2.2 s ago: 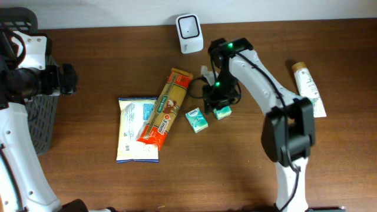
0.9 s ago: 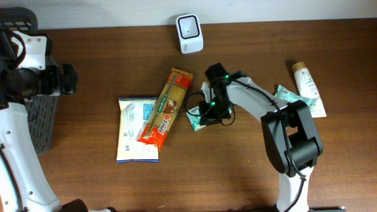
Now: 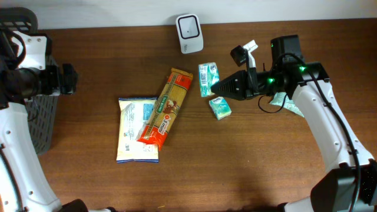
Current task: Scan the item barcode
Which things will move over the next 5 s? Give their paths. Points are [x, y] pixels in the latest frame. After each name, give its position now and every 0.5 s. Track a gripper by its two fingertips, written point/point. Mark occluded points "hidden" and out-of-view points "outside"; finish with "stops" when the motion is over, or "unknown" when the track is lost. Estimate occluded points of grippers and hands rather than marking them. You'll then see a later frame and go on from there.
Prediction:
small teal tissue pack: [209, 79] [205, 90] [199, 105] hidden hidden [194, 27] hidden [272, 117] stops
small teal tissue pack: [220, 108] hidden hidden hidden [220, 108] [220, 108] [220, 108] [220, 108] [220, 108] [218, 104] [210, 91]
robot's right gripper: [213, 90]/[213, 90] [213, 89]/[213, 89] [203, 115]/[203, 115] [220, 21]/[220, 21] [207, 28]/[207, 28] [200, 32]/[200, 31] [247, 63]/[247, 63] [276, 109]/[277, 109] [235, 92]/[250, 93] [224, 111]/[230, 111] [216, 110]/[216, 110]

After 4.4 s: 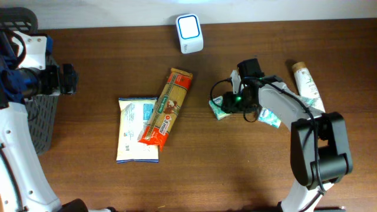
small teal tissue pack: [220, 108] [212, 95] [204, 81] [184, 94] [187, 31] hidden hidden [262, 89] [263, 96] [265, 104] [265, 104]
robot's right gripper: [222, 108]/[233, 108] [222, 115]/[223, 115] [211, 88]/[211, 88] [192, 100]/[192, 100] [199, 40]/[199, 40] [197, 25]/[197, 25] [198, 36]/[198, 36] [254, 79]/[254, 79] [270, 108]/[279, 110] [202, 86]/[223, 84] [143, 113]/[161, 103]

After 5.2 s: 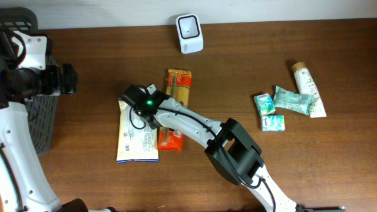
orange spaghetti packet: [175, 110] [183, 111] [188, 112] [186, 114] [195, 117] [199, 118] [199, 118] [192, 122] [185, 125] [181, 126] [189, 125]
robot's right gripper: [158, 117]/[173, 107] [167, 116]/[183, 106] [185, 110]/[186, 109] [184, 109]/[184, 109] [197, 117]/[212, 114] [213, 108]/[228, 108] [196, 122]/[208, 121] [194, 127]/[194, 127] [188, 126]/[188, 125] [183, 131]/[184, 131] [189, 129]/[203, 123]

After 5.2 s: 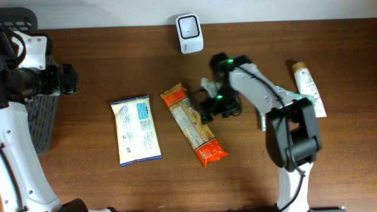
orange spaghetti packet: [194, 125] [187, 128] [184, 127] [182, 127] [181, 128] [185, 113] [195, 97] [201, 51] [203, 27] [215, 37] [240, 50]
robot's right gripper: [202, 124]/[221, 117] [196, 143]/[201, 142] [207, 124]/[207, 124] [189, 137]/[201, 128] [180, 150]/[200, 132] [193, 139]/[195, 138] [196, 117]/[197, 116] [209, 58]/[212, 57] [220, 45]/[222, 44] [222, 44]/[223, 43] [207, 61]/[209, 59]

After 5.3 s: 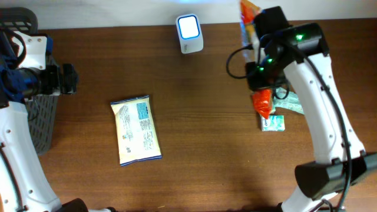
orange spaghetti packet: [256, 58] [262, 91] [266, 108] stops
cream bag with blue edges: [136, 130] [136, 130] [136, 130] [135, 131] [131, 133] [131, 136] [168, 125] [182, 125] [199, 119] [199, 119] [203, 98]
robot's right gripper: [256, 85]/[259, 84] [271, 117]/[277, 117] [250, 104]/[265, 106] [143, 118]/[156, 111] [140, 133]/[153, 130] [148, 138]/[148, 138] [170, 125]/[170, 125] [184, 124]/[184, 124] [196, 110]/[198, 109] [201, 102]/[217, 94] [189, 122]/[190, 121]

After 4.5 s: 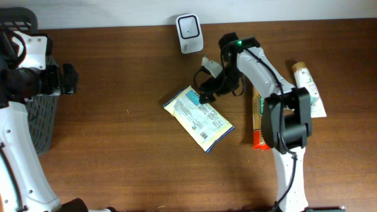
cream bag with blue edges: [199, 119] [203, 98] [208, 76] [213, 88] [215, 105] [210, 114] [206, 119] [205, 118] [196, 118] [188, 115] [186, 83]
robot's right gripper: [201, 102]/[217, 94] [189, 122]/[190, 121] [206, 86]/[206, 86] [212, 79]/[218, 79] [219, 79]/[230, 78] [177, 121]/[186, 115] [209, 75]/[223, 73] [220, 116]/[239, 121] [196, 107]/[209, 111] [189, 118]/[197, 120] [197, 99]/[197, 99]

